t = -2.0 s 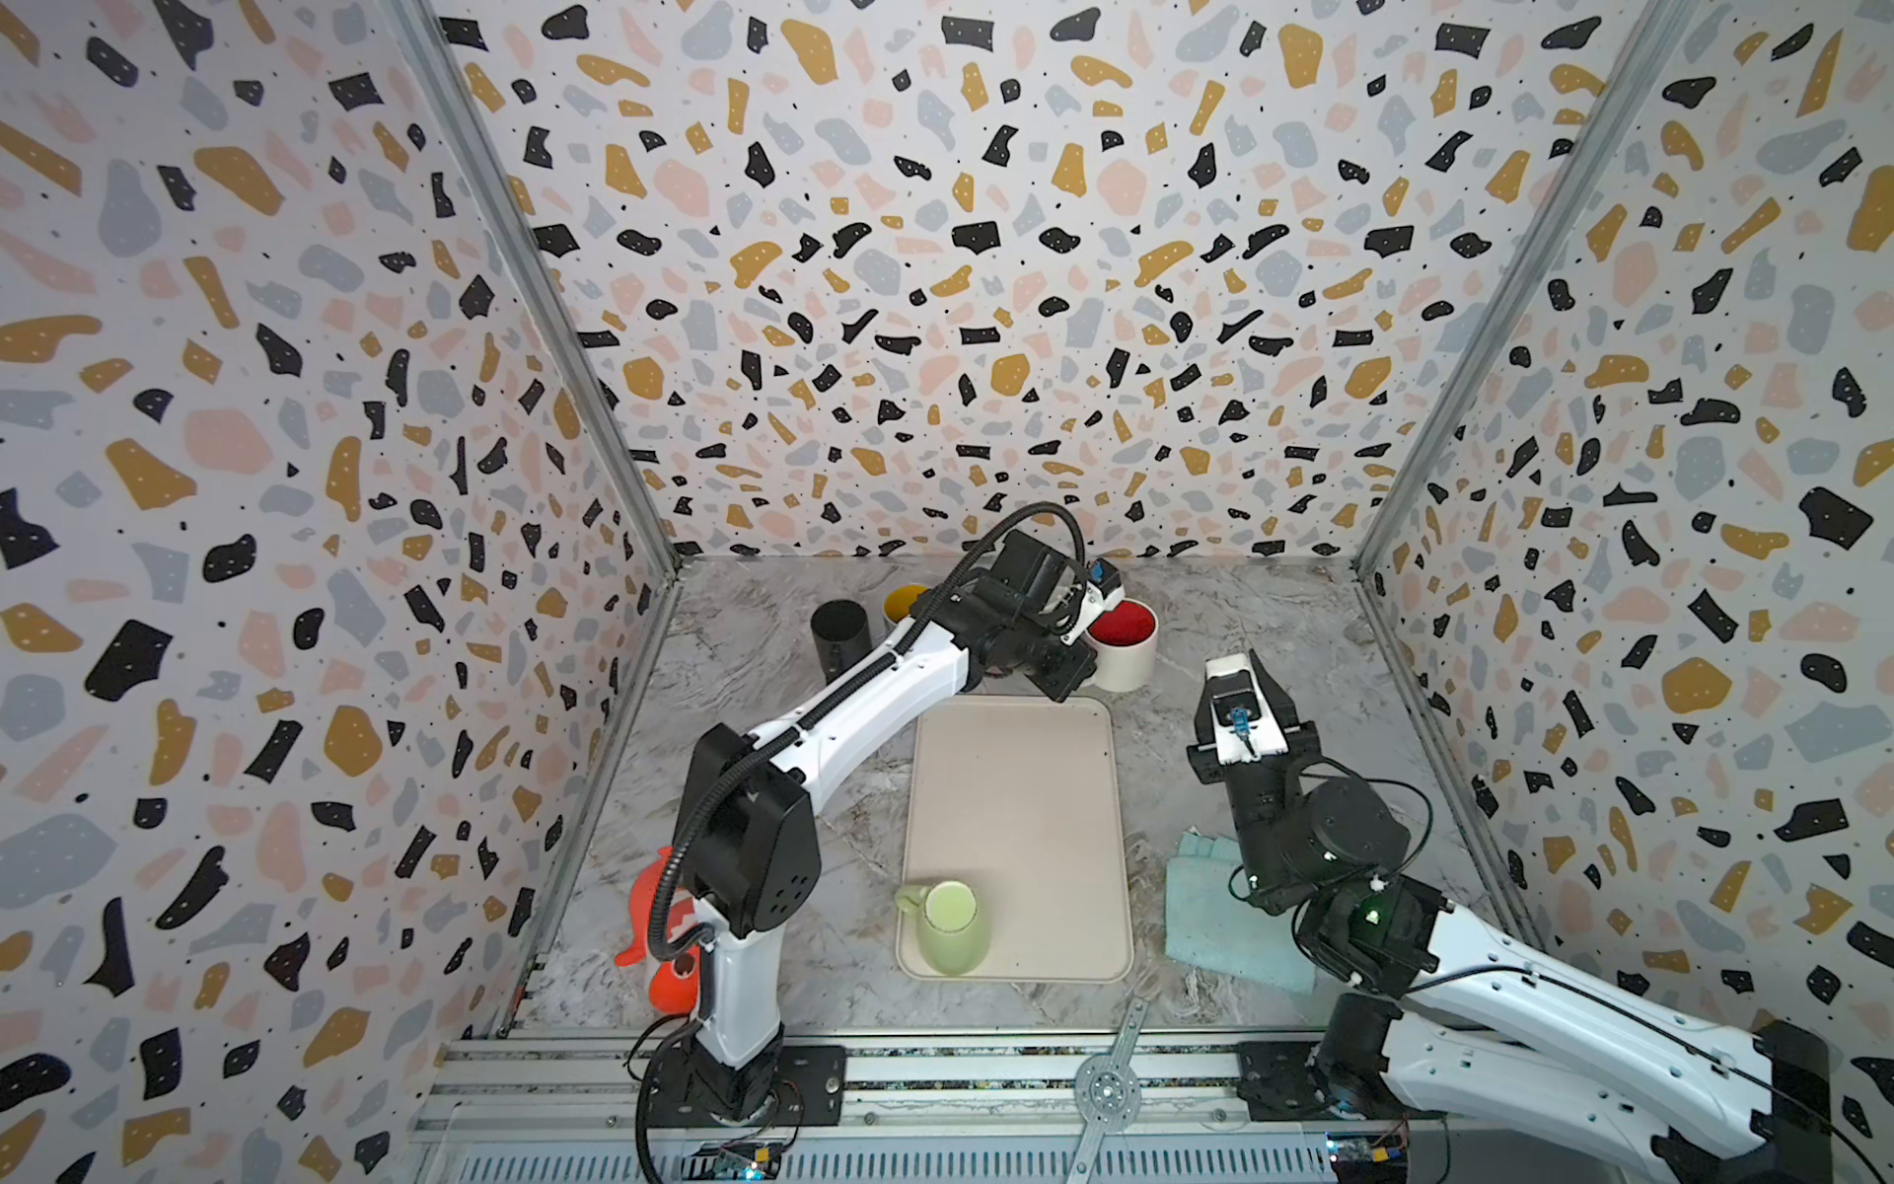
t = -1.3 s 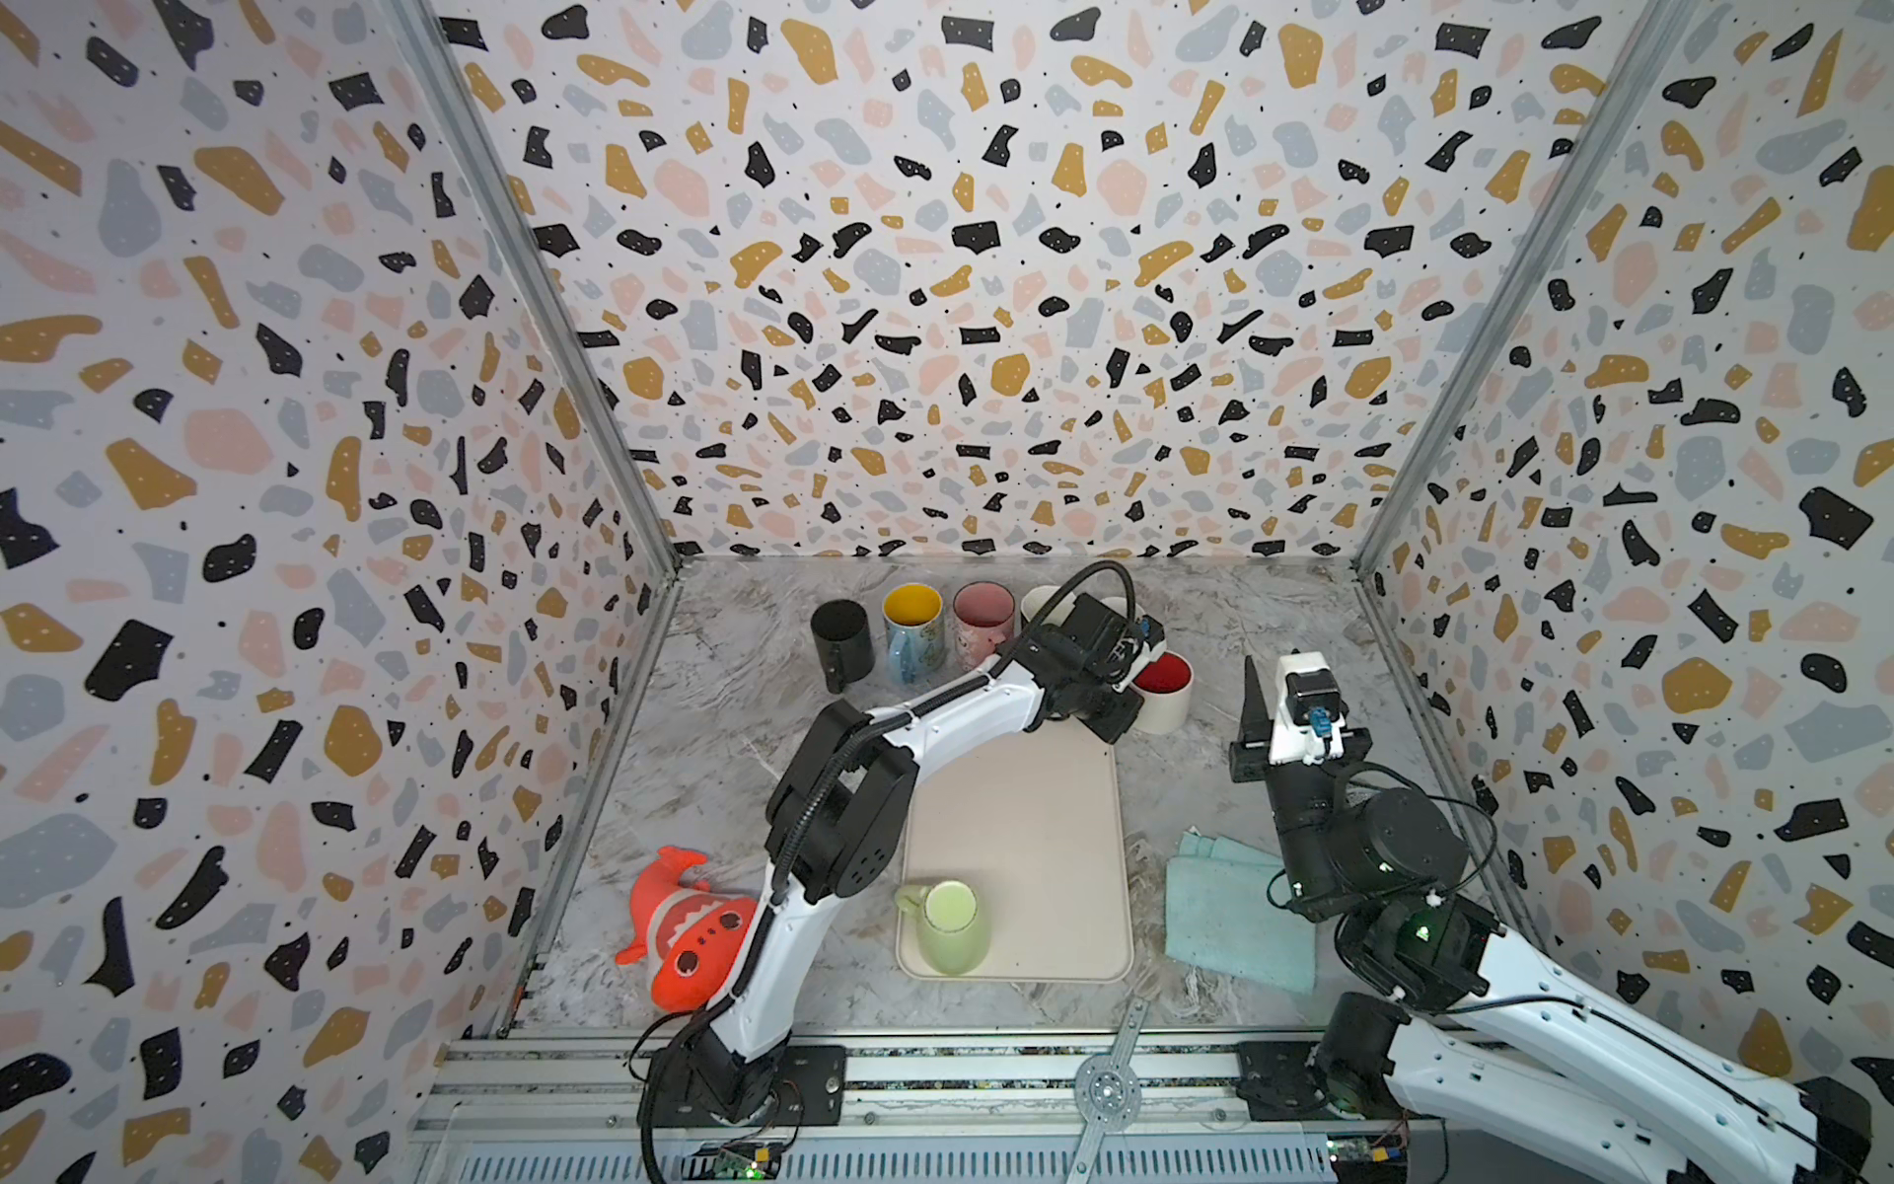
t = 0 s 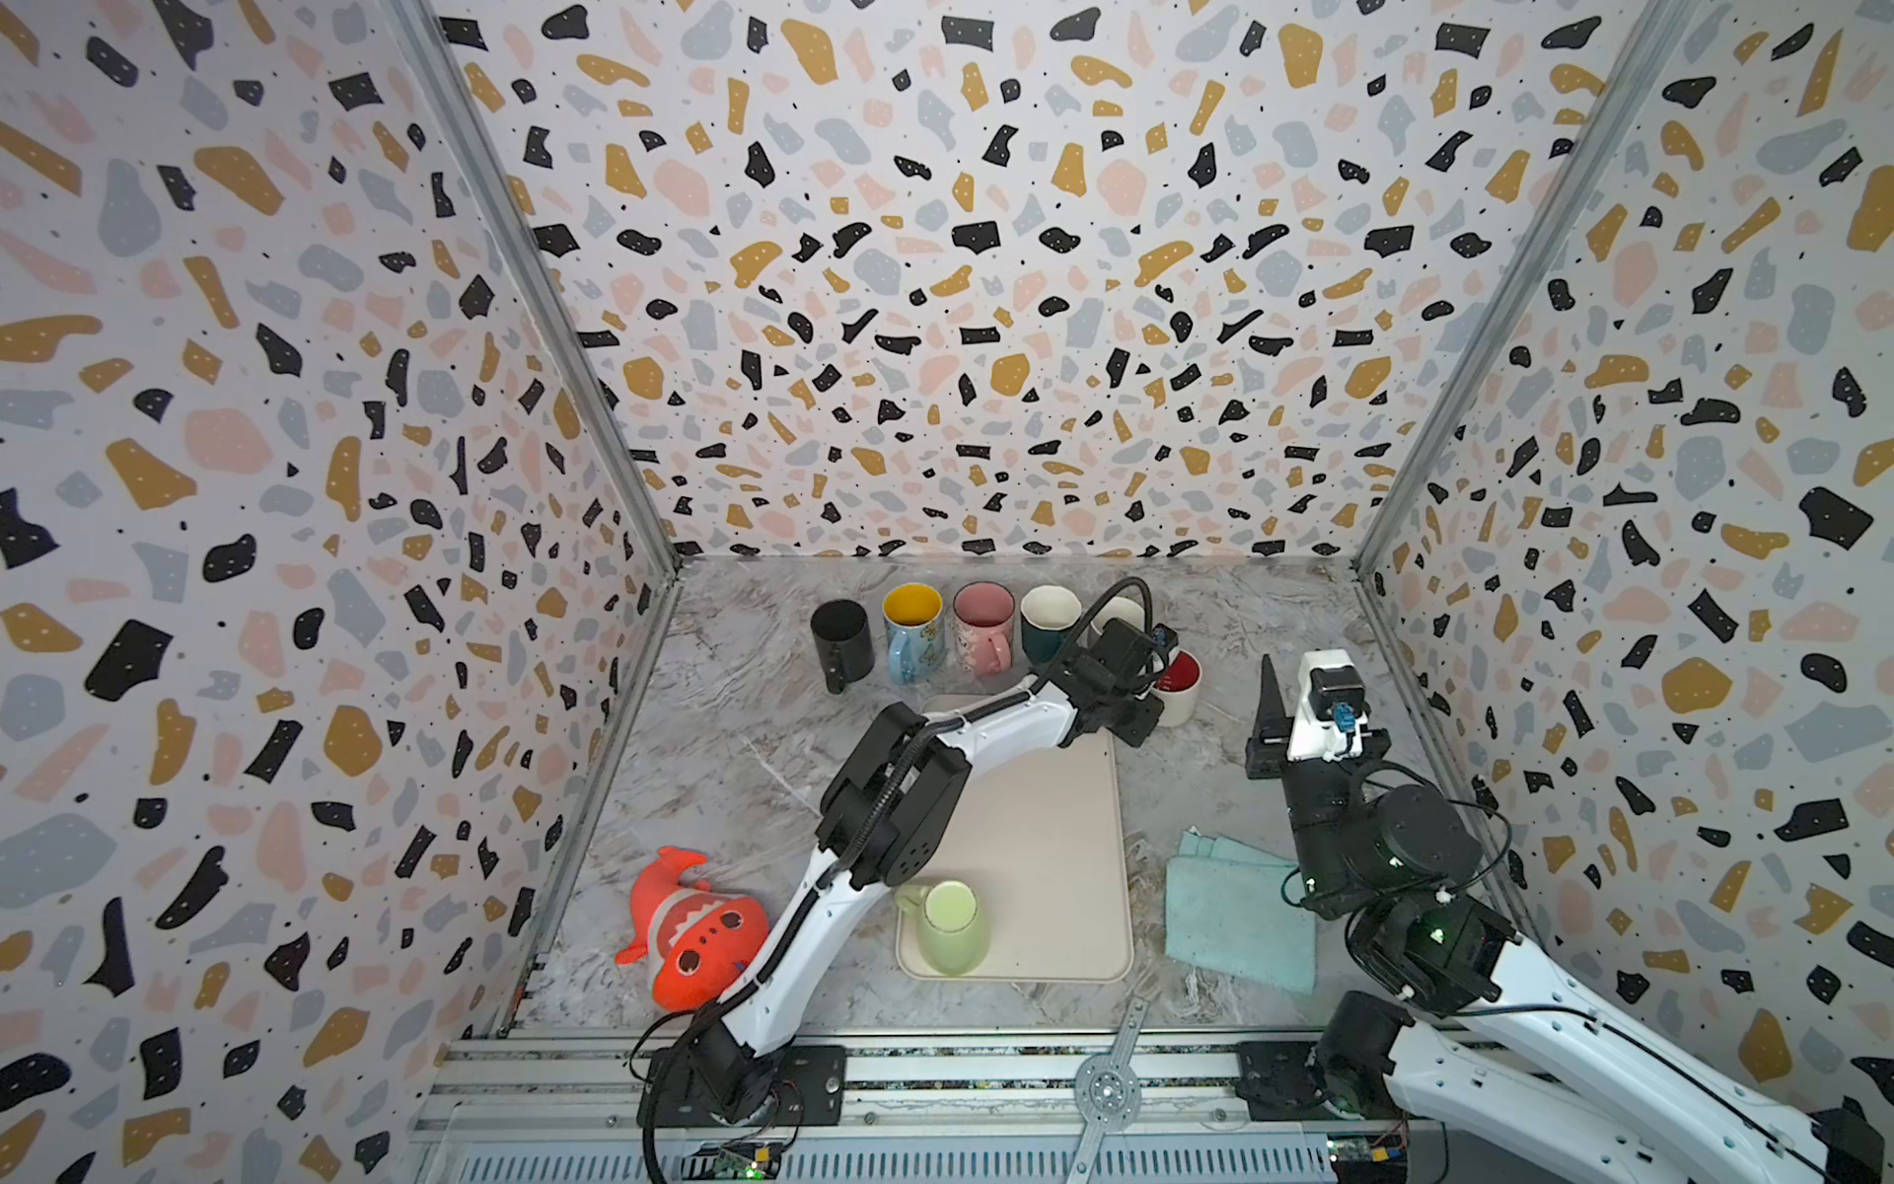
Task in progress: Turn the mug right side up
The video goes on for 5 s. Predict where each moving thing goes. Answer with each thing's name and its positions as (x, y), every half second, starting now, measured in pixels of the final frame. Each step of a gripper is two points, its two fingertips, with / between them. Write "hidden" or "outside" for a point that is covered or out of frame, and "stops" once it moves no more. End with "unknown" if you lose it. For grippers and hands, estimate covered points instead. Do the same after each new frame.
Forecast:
robot's left gripper: (1150, 709)/(1156, 714) (1147, 704)/(1161, 714) (1139, 708)/(1156, 720) (1117, 709)/(1136, 723) (1064, 713)/(1086, 729) (947, 683)/(984, 694) (908, 831)/(928, 810) (890, 900)/(903, 869) (896, 916)/(903, 877) (906, 896)/(910, 856) (909, 893)/(913, 853)
robot's right gripper: (1265, 658)/(1312, 654) (1265, 658)/(1312, 654) (1262, 660)/(1309, 657) (1234, 667)/(1280, 662) (1201, 663)/(1248, 655) (1149, 672)/(1196, 660) (1108, 679)/(1154, 665) stops

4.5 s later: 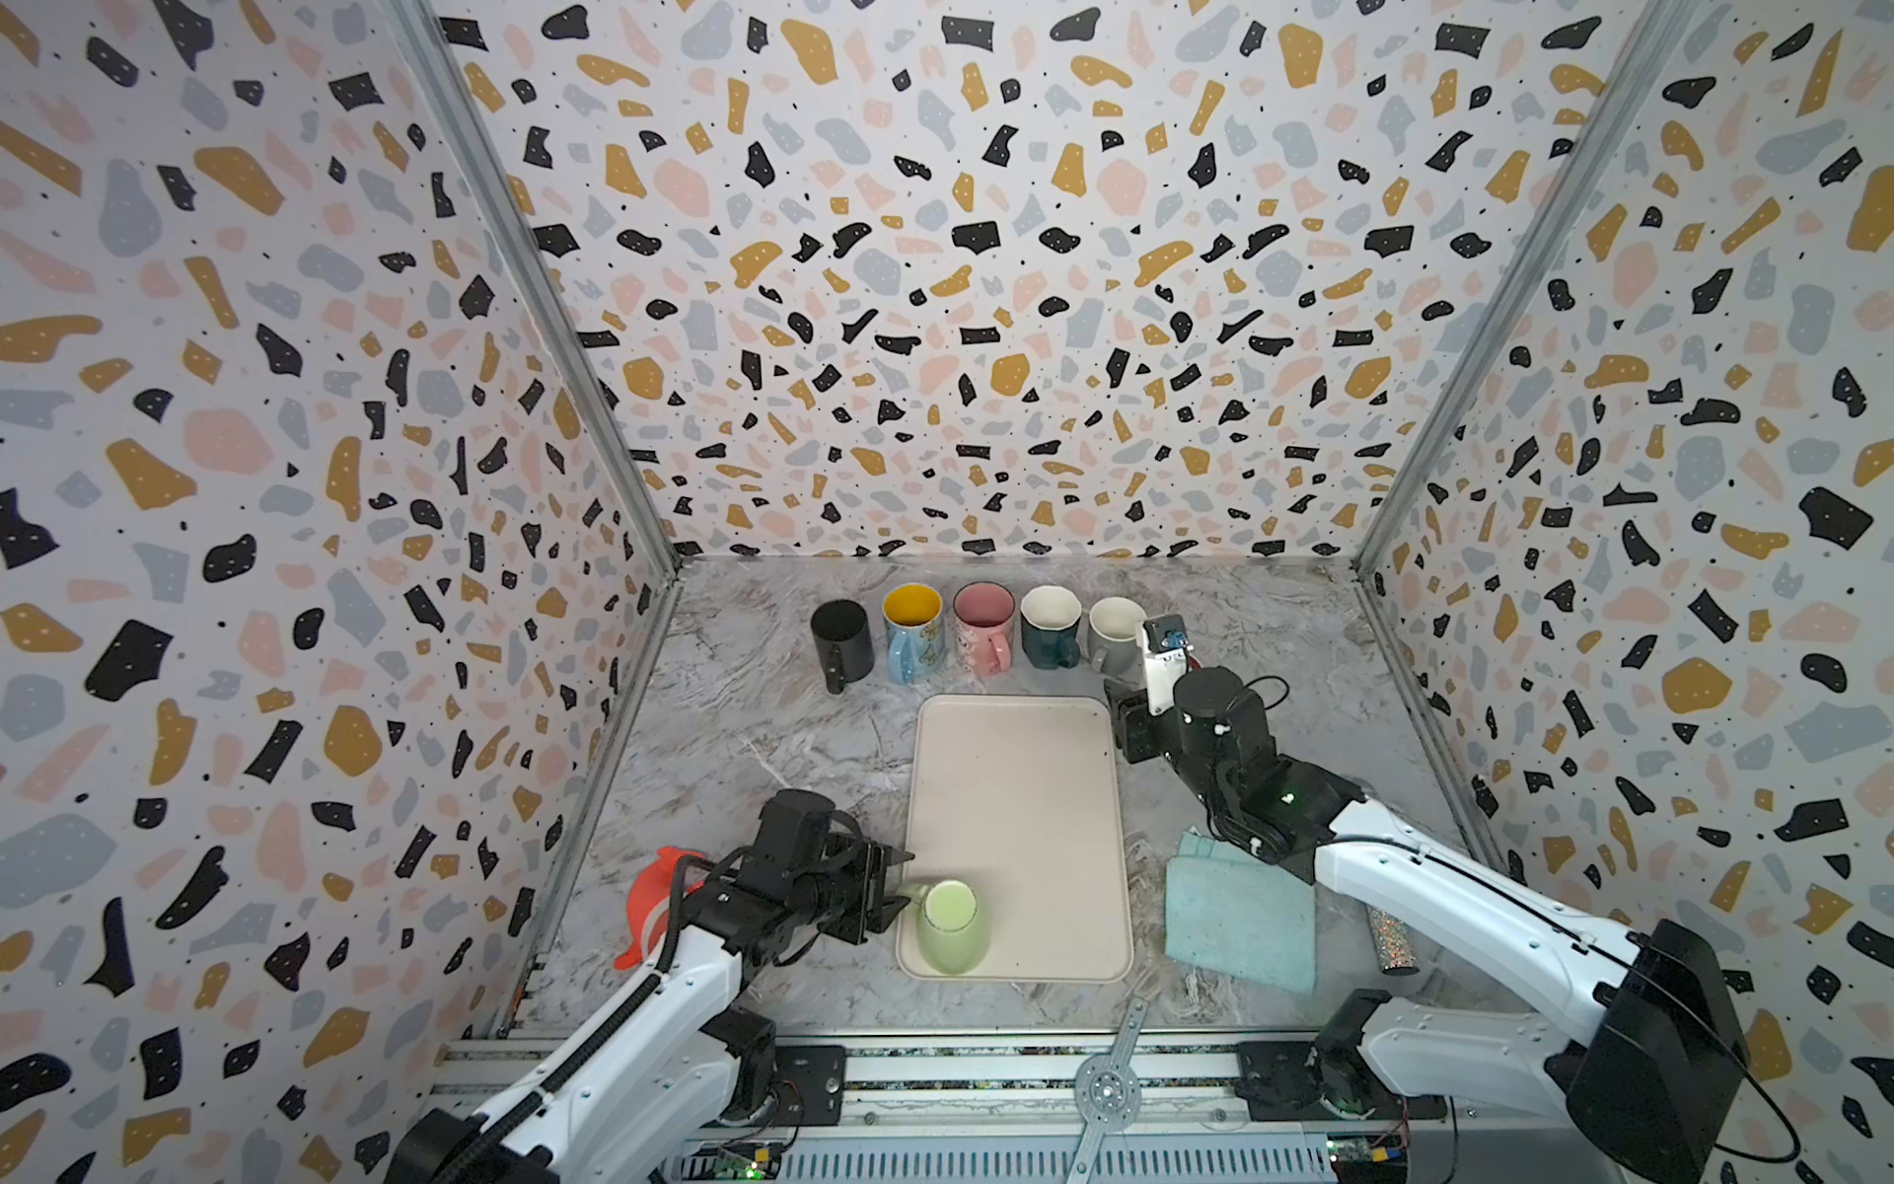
light green mug: (947, 924) (947, 924) (947, 924) (943, 918) (942, 873) (940, 774) (939, 697) (930, 667) (923, 670) (923, 681) (923, 691)
robot's left gripper: (906, 896)/(910, 856) (909, 893)/(913, 853) (913, 889)/(917, 851) (923, 881)/(926, 855) (938, 848)/(938, 843) (955, 682)/(958, 680) (971, 683)/(974, 684) (977, 688)/(981, 690) (979, 696)/(983, 698) stops
robot's right gripper: (1109, 683)/(1153, 671) (1108, 684)/(1152, 672) (1107, 687)/(1151, 675) (1106, 690)/(1150, 679) (1107, 690)/(1151, 678) (1102, 674)/(1134, 663) (1046, 659)/(1080, 639) (1020, 665)/(1057, 635) (986, 677)/(1021, 642) (961, 702)/(988, 666) (963, 705)/(982, 680)

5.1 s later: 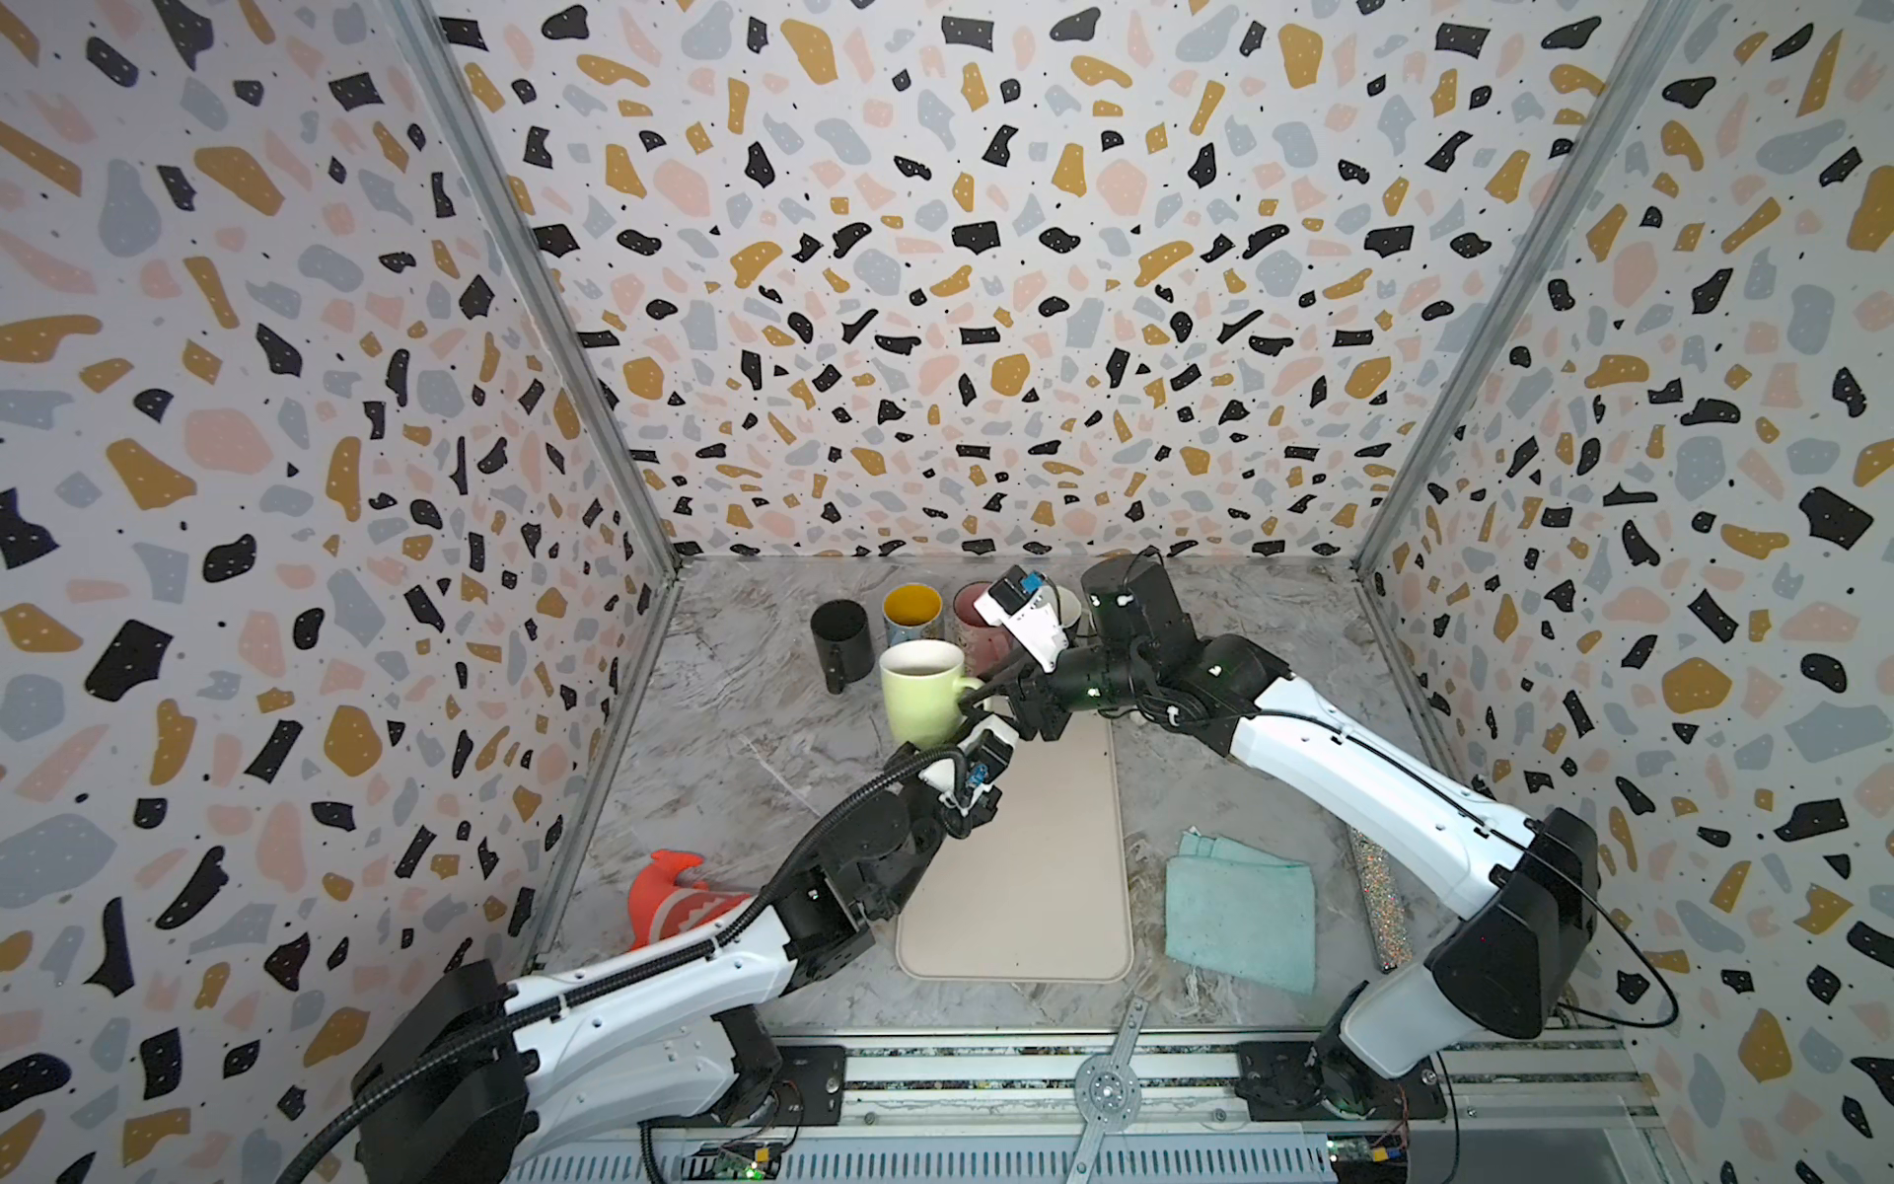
light green mug: (923, 693) (912, 702) (906, 704) (908, 702) (917, 697) (936, 704) (943, 691) (911, 727) (881, 733) (872, 725) (868, 723)
robot's left gripper: (986, 710)/(989, 713) (969, 719)/(973, 721) (962, 719)/(965, 722) (951, 717)/(962, 726) (944, 712)/(968, 730) (924, 691)/(960, 714) (871, 662)/(933, 684) (790, 606)/(873, 617) (809, 598)/(881, 606) (834, 590)/(891, 595) (849, 589)/(898, 589)
robot's right gripper: (962, 706)/(979, 683) (958, 718)/(967, 706) (958, 718)/(962, 711) (951, 719)/(956, 712) (957, 718)/(962, 712) (972, 729)/(978, 724) (975, 714)/(982, 708) (933, 749)/(939, 742) (908, 748)/(914, 740) (900, 746)/(905, 738) (894, 742)/(899, 734)

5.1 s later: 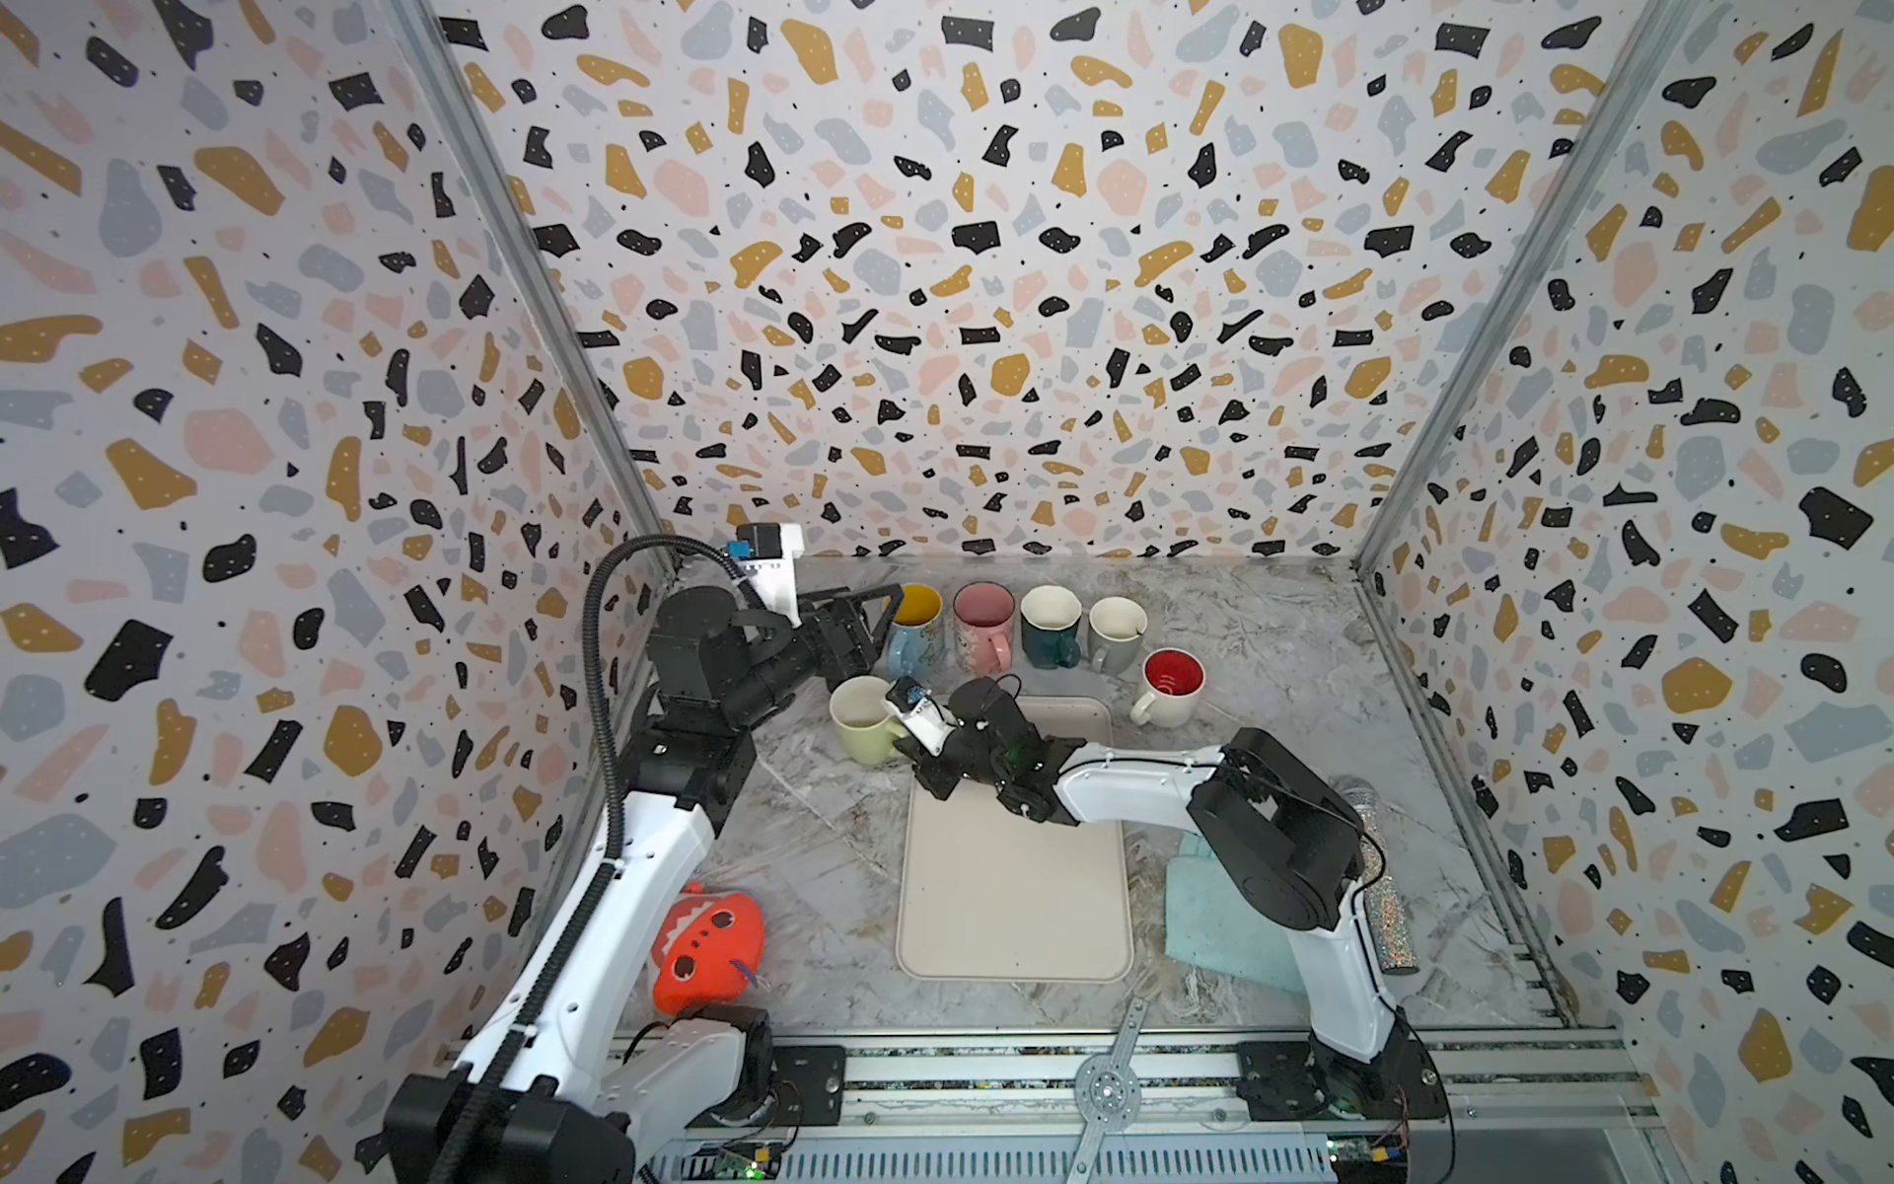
robot's left gripper: (850, 592)/(897, 590) (842, 601)/(889, 596) (841, 603)/(889, 597) (827, 607)/(877, 598) (724, 650)/(781, 620) (628, 790)/(683, 739) (642, 798)/(699, 757) (684, 764)/(761, 734) stops
robot's right gripper: (893, 744)/(899, 736) (893, 746)/(898, 739) (887, 746)/(897, 732) (886, 754)/(915, 718) (930, 724)/(988, 671) (1059, 685)/(1125, 647) (1189, 657)/(1262, 646) (1213, 669)/(1286, 665) (1251, 709)/(1330, 715) (1232, 738)/(1307, 737) (1232, 728)/(1305, 724)

